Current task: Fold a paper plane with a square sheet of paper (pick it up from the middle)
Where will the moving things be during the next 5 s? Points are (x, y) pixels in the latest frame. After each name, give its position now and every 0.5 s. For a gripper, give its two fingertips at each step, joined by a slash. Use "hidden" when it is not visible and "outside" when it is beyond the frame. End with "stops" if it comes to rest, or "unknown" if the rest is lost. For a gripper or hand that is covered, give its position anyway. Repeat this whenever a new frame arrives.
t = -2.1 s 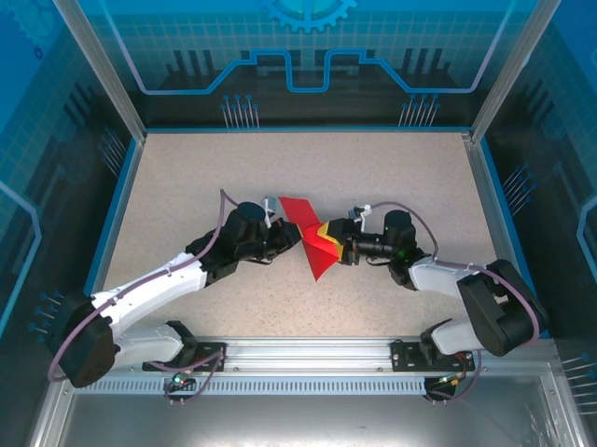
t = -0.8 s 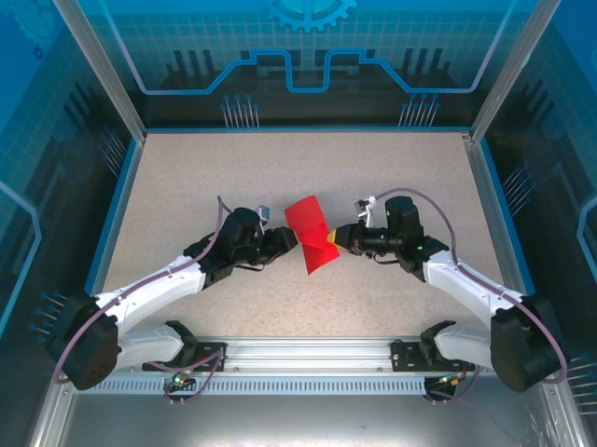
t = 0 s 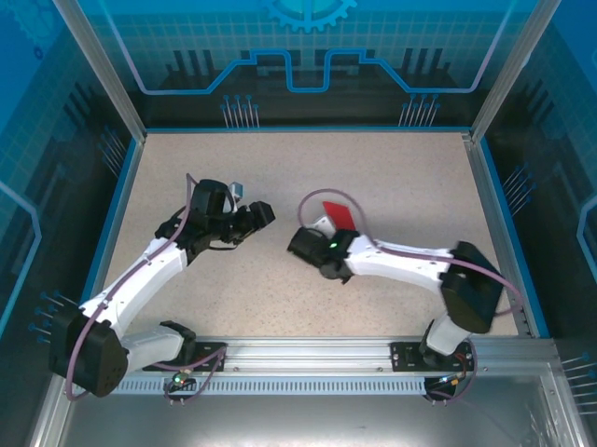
red folded paper sheet: (340, 237) (315, 264) (315, 263) (315, 263) (315, 263) (315, 263) (314, 262) (313, 262) stops
robot's left gripper: (257, 228)/(274, 216) (251, 232)/(268, 220) (257, 238)/(274, 227) (283, 255)/(299, 249) (297, 259)/(304, 259) (293, 264)/(300, 264) stops
robot's right gripper: (345, 246)/(345, 246) (311, 279)/(314, 276) (305, 285)/(319, 275) (332, 263)/(343, 261) (337, 266)/(347, 265) (334, 271)/(346, 271) (331, 273)/(339, 274) (334, 272)/(338, 272) (333, 272)/(334, 272) (318, 268)/(318, 268) (311, 269)/(312, 269)

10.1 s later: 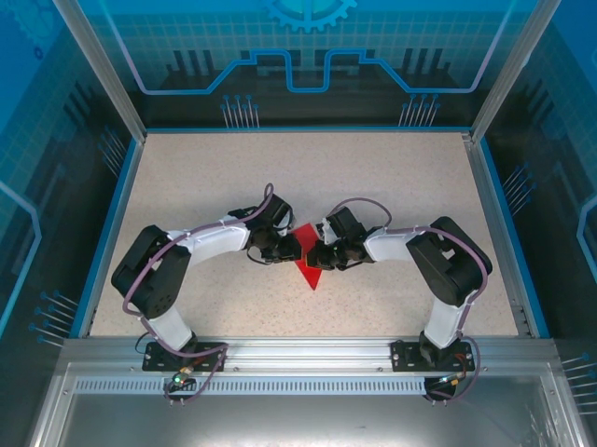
robot's right gripper: (308, 264)/(309, 264) (308, 265)/(308, 265) (308, 265)/(308, 265) (308, 265)/(308, 265) (308, 265)/(308, 265) (309, 265)/(309, 265) (309, 265)/(309, 265) (309, 265)/(309, 265) (311, 266)/(311, 266) (315, 265)/(316, 265) (320, 260)/(321, 260)

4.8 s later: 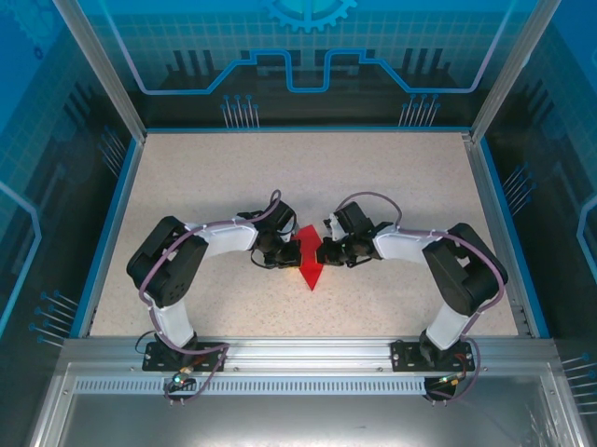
robot's left gripper: (297, 266)/(297, 266) (298, 265)/(298, 265) (299, 265)/(299, 265) (299, 265)/(299, 265) (299, 263)/(300, 263) (294, 252)/(304, 252) (315, 264)/(322, 264) (316, 275)/(322, 275) (313, 282)/(318, 282) stops

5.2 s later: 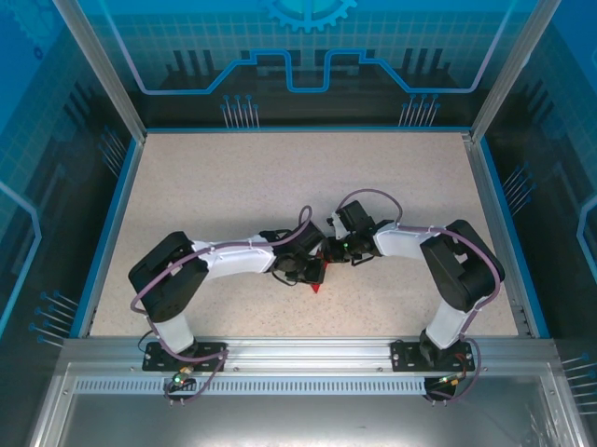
robot's left gripper: (317, 279)/(320, 280) (321, 281)/(321, 281) (322, 284)/(322, 284) (320, 291)/(320, 291) (316, 301)/(316, 301) (326, 274)/(326, 274) (318, 282)/(318, 282) stops
robot's right gripper: (327, 257)/(327, 257) (327, 257)/(327, 257) (327, 257)/(327, 257) (327, 257)/(327, 257) (327, 257)/(327, 257) (328, 257)/(328, 257) (330, 257)/(330, 257) (340, 255)/(343, 255) (328, 279)/(328, 279) (330, 277)/(330, 277) (341, 266)/(341, 266)

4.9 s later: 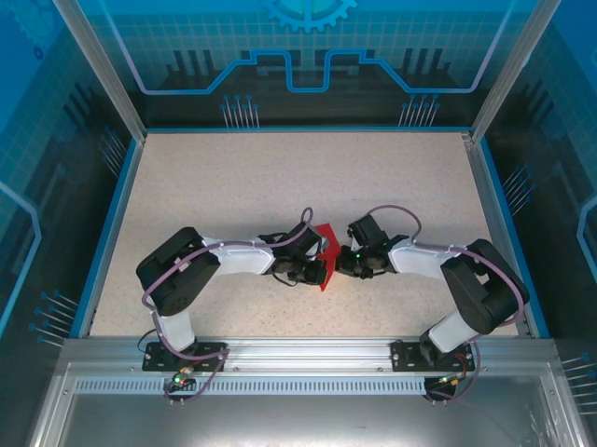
robot's left gripper: (322, 281)/(322, 281) (322, 281)/(322, 281) (322, 281)/(322, 281) (322, 281)/(322, 281) (322, 281)/(322, 281) (322, 279)/(322, 279) (318, 266)/(318, 266) (312, 266)/(312, 266) stops
robot's right gripper: (338, 268)/(338, 268) (342, 257)/(342, 257) (335, 259)/(335, 259) (336, 257)/(336, 257) (344, 250)/(344, 250) (344, 247)/(347, 248) (338, 252)/(344, 255) (336, 255)/(342, 258) (333, 253)/(339, 255) (334, 252)/(335, 253) (330, 254)/(330, 254)

